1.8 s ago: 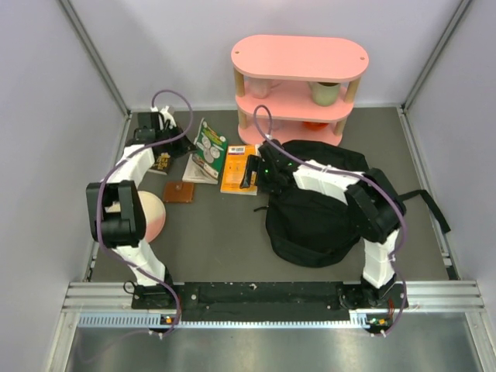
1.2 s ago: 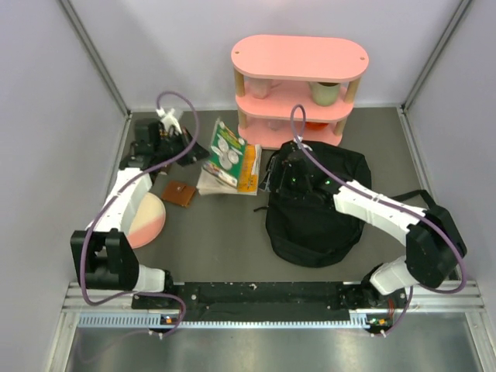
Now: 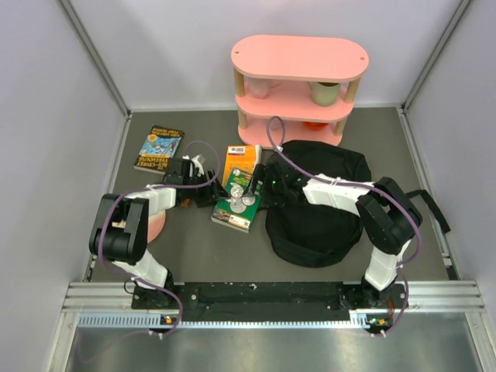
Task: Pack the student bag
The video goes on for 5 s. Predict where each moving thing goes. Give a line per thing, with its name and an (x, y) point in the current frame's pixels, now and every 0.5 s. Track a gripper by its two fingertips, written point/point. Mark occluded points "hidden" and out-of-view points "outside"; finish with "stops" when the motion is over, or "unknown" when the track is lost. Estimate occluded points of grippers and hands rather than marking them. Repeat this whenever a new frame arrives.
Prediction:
green book with coin pictures: (238, 199) (238, 199) (239, 199) (240, 199) (243, 199) (255, 189) (265, 179) (268, 177) (271, 174) (271, 177) (270, 179)
robot's left gripper: (218, 202)/(230, 197) (222, 202)/(229, 199) (225, 202)/(230, 200) (226, 202)/(230, 201) (228, 203)/(231, 202) (216, 193)/(234, 189) (228, 202)/(240, 197) (250, 202)/(261, 200) (251, 191)/(259, 189) (254, 188)/(261, 185) (255, 187)/(260, 185)
robot's right gripper: (243, 195)/(262, 203) (240, 197)/(257, 204) (241, 196)/(255, 202) (245, 199)/(253, 202) (241, 201)/(247, 204) (242, 194)/(245, 195) (266, 180)/(268, 181) (269, 174)/(270, 177) (271, 174)/(271, 177) (269, 178)/(269, 181) (266, 181)/(266, 183)

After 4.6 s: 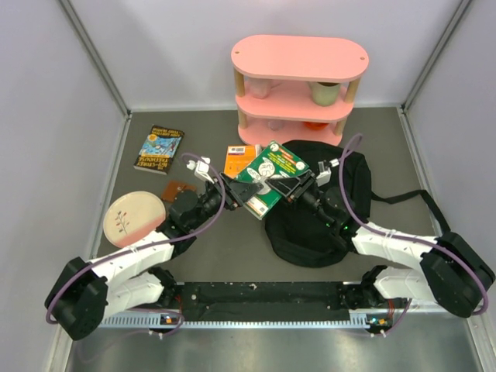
green book with coin pictures: (270, 179) (270, 179) (256, 191) (243, 203) (238, 202) (230, 200) (213, 197) (205, 196) (210, 198) stops
black backpack: (317, 203) (317, 203) (317, 203) (317, 203) (314, 203) (308, 204) (291, 206) stops
robot's left gripper: (255, 188)/(262, 185) (256, 187)/(260, 185) (254, 191)/(256, 190) (232, 206)/(236, 206) (233, 211)/(237, 211) (219, 204)/(224, 203) (202, 204)/(207, 203) (196, 202)/(202, 201) (200, 204)/(205, 203) stops
robot's right gripper: (266, 181)/(267, 183) (266, 181)/(266, 183) (267, 181)/(272, 192) (305, 203)/(326, 203) (324, 239)/(346, 244) (302, 247)/(305, 249) (261, 238)/(277, 237) (274, 247)/(289, 235) (270, 254)/(276, 246) (267, 259)/(271, 255) (271, 244)/(271, 244)

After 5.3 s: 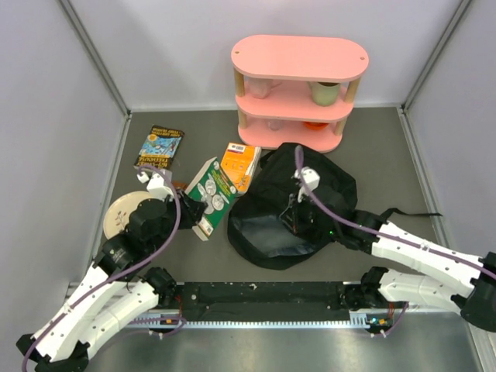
green book with coin pictures: (210, 198) (223, 209) (241, 225) (248, 236) (260, 216) (271, 212) (277, 217) (284, 222) (284, 227) (279, 229) (280, 229)
black backpack: (291, 206) (291, 206) (290, 204) (289, 204) (290, 205) (290, 208) (294, 211) (297, 213) stops
robot's left gripper: (200, 204)/(205, 203) (213, 214)/(216, 214) (228, 233)/(231, 232) (237, 239)/(240, 236) (248, 218)/(250, 215) (265, 209)/(267, 206) (285, 203)/(287, 201) (290, 214)/(295, 207) (279, 223)/(287, 217) (264, 232)/(275, 226) (266, 232)/(269, 231)
robot's right gripper: (281, 215)/(282, 215) (301, 191)/(301, 191) (301, 179)/(302, 179) (287, 186)/(287, 186) (280, 190)/(281, 190) (276, 193)/(276, 193) (276, 194)/(276, 194) (280, 192)/(280, 192) (282, 191)/(283, 191) (278, 193)/(279, 193) (276, 194)/(276, 194)

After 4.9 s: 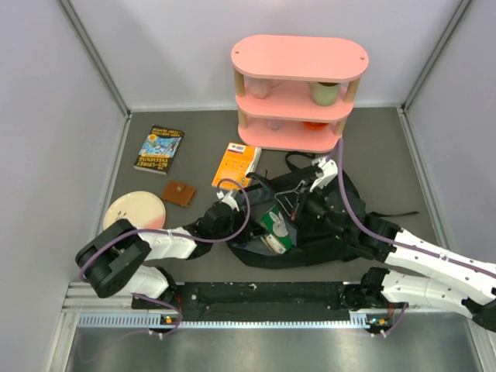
robot's left gripper: (265, 233)/(268, 232) (286, 218)/(289, 217) (290, 218)/(293, 216) (268, 222)/(282, 217) (268, 222)/(279, 219) (258, 234)/(274, 228) (281, 219)/(295, 215) (279, 219)/(294, 214) (239, 212)/(259, 209) (185, 181)/(208, 171) (148, 162)/(170, 149)
robot's right gripper: (277, 194)/(277, 194) (273, 196)/(273, 196) (274, 195)/(274, 195) (281, 189)/(282, 189) (282, 190)/(282, 190) (280, 191)/(281, 191) (281, 193)/(281, 193) (286, 192)/(287, 192) (283, 200)/(284, 199) (262, 207)/(278, 203) (244, 197)/(261, 195)

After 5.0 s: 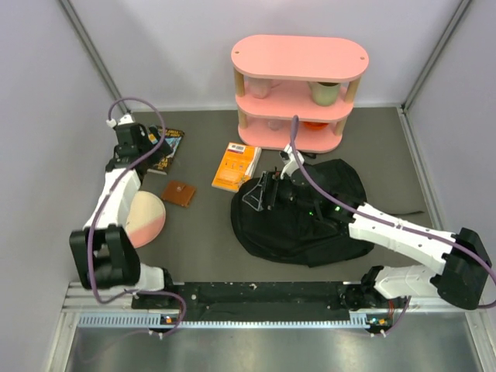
black and blue Treehouse book: (159, 150) (159, 150) (159, 150) (159, 150) (161, 150) (167, 149) (171, 147) (171, 147) (175, 147) (185, 144) (229, 168)
robot's left gripper: (147, 162)/(168, 149) (130, 157)/(150, 144) (129, 157)/(147, 144) (138, 159)/(154, 148) (141, 160)/(156, 150) (150, 159)/(159, 152) (155, 150)/(161, 145) (160, 149)/(161, 147) (166, 145)/(166, 145) (176, 125)/(176, 125) (226, 152)/(226, 152)
robot's right gripper: (244, 198)/(261, 195) (250, 205)/(266, 201) (246, 212)/(263, 208) (245, 213)/(261, 209) (245, 213)/(261, 209) (245, 213)/(261, 208) (245, 213)/(261, 209) (245, 214)/(261, 210) (245, 212)/(261, 209) (263, 202)/(279, 202) (286, 201)/(302, 204)

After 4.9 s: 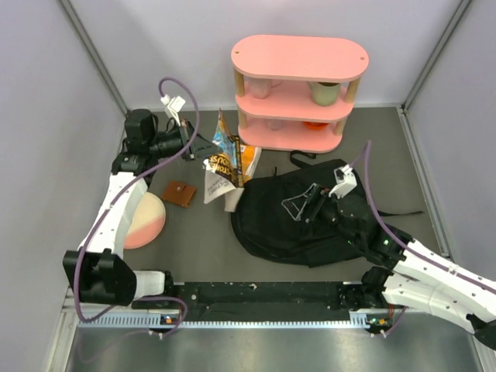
black and blue Treehouse book: (225, 164) (261, 200) (280, 222) (281, 224) (282, 226) (281, 228) (284, 227) (289, 218) (304, 201) (299, 193) (292, 187)
robot's left gripper: (222, 149)/(222, 149) (260, 199)/(260, 199) (284, 223)/(287, 223) (258, 220)/(274, 222) (253, 227)/(270, 229) (260, 231)/(272, 232) (264, 234)/(274, 235) (259, 228)/(275, 230) (258, 212)/(274, 213) (267, 214)/(278, 215) (270, 217)/(281, 216)
robot's right gripper: (284, 201)/(300, 204) (299, 203)/(314, 209) (308, 213)/(323, 222) (297, 229)/(313, 238) (288, 232)/(303, 242) (283, 231)/(295, 240) (285, 227)/(293, 234) (293, 220)/(295, 222) (306, 206)/(308, 207) (303, 192)/(304, 193) (297, 189)/(298, 191)

